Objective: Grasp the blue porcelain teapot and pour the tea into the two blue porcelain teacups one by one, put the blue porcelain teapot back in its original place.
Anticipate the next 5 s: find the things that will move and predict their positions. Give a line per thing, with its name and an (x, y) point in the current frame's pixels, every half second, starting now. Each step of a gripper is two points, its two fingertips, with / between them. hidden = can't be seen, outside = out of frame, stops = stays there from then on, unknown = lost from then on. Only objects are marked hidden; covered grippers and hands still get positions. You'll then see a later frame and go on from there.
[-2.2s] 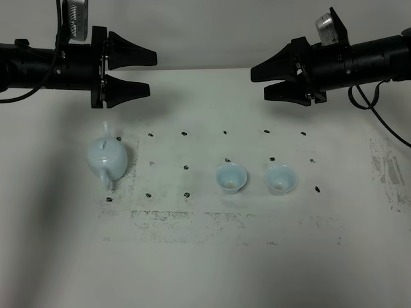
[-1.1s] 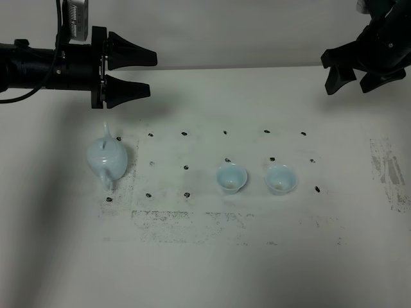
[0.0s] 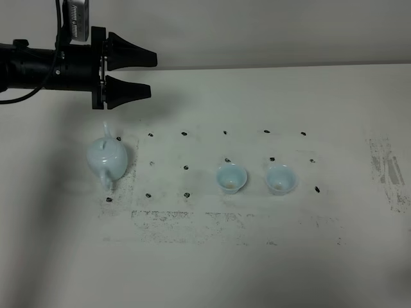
left gripper: (157, 60)/(151, 91) (142, 57)/(131, 85) (127, 54)/(112, 80) (112, 50)/(92, 74) (92, 99)/(54, 113) (71, 150)/(16, 154) (85, 172)/(33, 175) (101, 192)/(53, 196) (117, 177)/(72, 180) (122, 180)/(78, 181) (121, 183)/(77, 184)

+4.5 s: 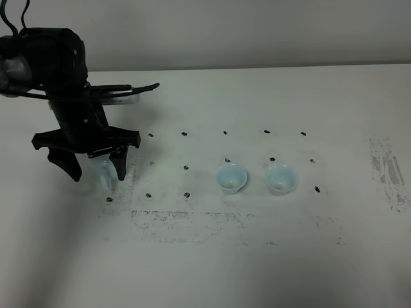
blue porcelain teapot: (107, 158) (107, 158) (107, 158) (107, 158) (108, 158) (108, 158) (109, 158) (112, 155) (112, 152) (117, 143) (127, 129)
left gripper: (122, 180)/(78, 181) (121, 183)/(77, 184) (120, 186)/(77, 187) (119, 188)/(79, 189) (115, 188)/(90, 189) (111, 187)/(100, 189) (110, 187)/(103, 189) (109, 181)/(101, 182) (103, 177)/(95, 176) (106, 166)/(99, 164) (118, 148)/(111, 146)

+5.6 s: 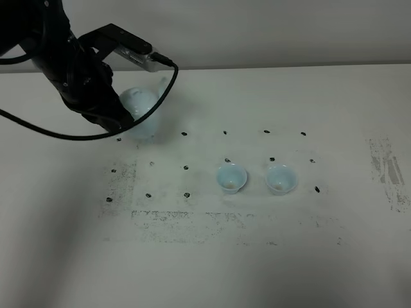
blue porcelain teapot: (140, 113) (155, 115) (185, 103) (216, 96) (248, 115) (257, 128) (252, 124) (249, 123) (249, 133) (253, 132) (255, 130)
left gripper: (131, 126)/(125, 124) (133, 130)/(127, 127) (159, 113)/(154, 110) (186, 101)/(183, 97) (217, 115)/(215, 110) (227, 126)/(226, 120) (222, 120)/(222, 114) (221, 113)/(222, 108) (223, 118)/(226, 113) (229, 114)/(232, 110) (230, 113)/(232, 108)

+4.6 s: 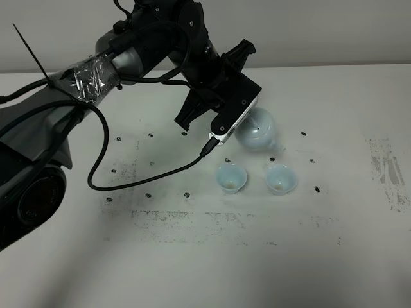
blue porcelain teapot: (255, 129) (255, 130) (249, 130) (248, 126) (247, 125) (252, 126) (256, 125) (255, 123) (254, 122) (260, 120) (262, 122)
left gripper: (231, 112)/(234, 107) (229, 113)/(232, 109) (224, 113)/(227, 108) (224, 108)/(228, 103) (225, 105)/(229, 101) (230, 106)/(234, 101) (234, 105)/(238, 100) (233, 103)/(237, 99) (233, 102)/(236, 97) (239, 100)/(243, 95) (242, 101)/(246, 97)

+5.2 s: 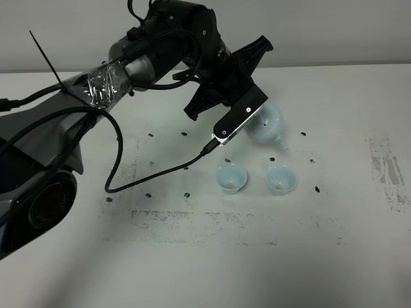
left gripper: (243, 102)/(247, 98) (249, 102)/(253, 98) (249, 104)/(254, 100) (250, 103)/(256, 100) (254, 103)/(259, 100) (255, 103)/(260, 100) (254, 103)/(259, 99) (256, 103)/(261, 100) (255, 102)/(260, 99) stops

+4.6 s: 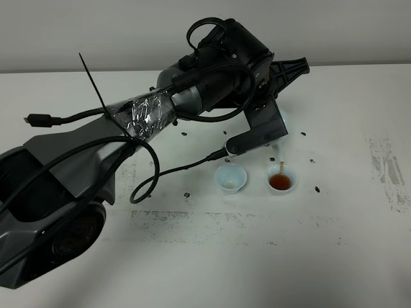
blue porcelain teapot: (268, 124) (269, 124) (271, 125) (278, 126) (270, 120) (262, 114) (260, 116) (259, 120) (233, 119) (213, 120) (213, 124)
left gripper: (256, 100)/(261, 97) (257, 100)/(262, 97) (259, 101)/(264, 98) (259, 105)/(263, 101) (246, 106)/(249, 102) (234, 107)/(235, 102) (231, 111)/(231, 105) (230, 115)/(231, 110) (205, 109)/(207, 104) (185, 106)/(188, 101) (186, 109)/(188, 104)

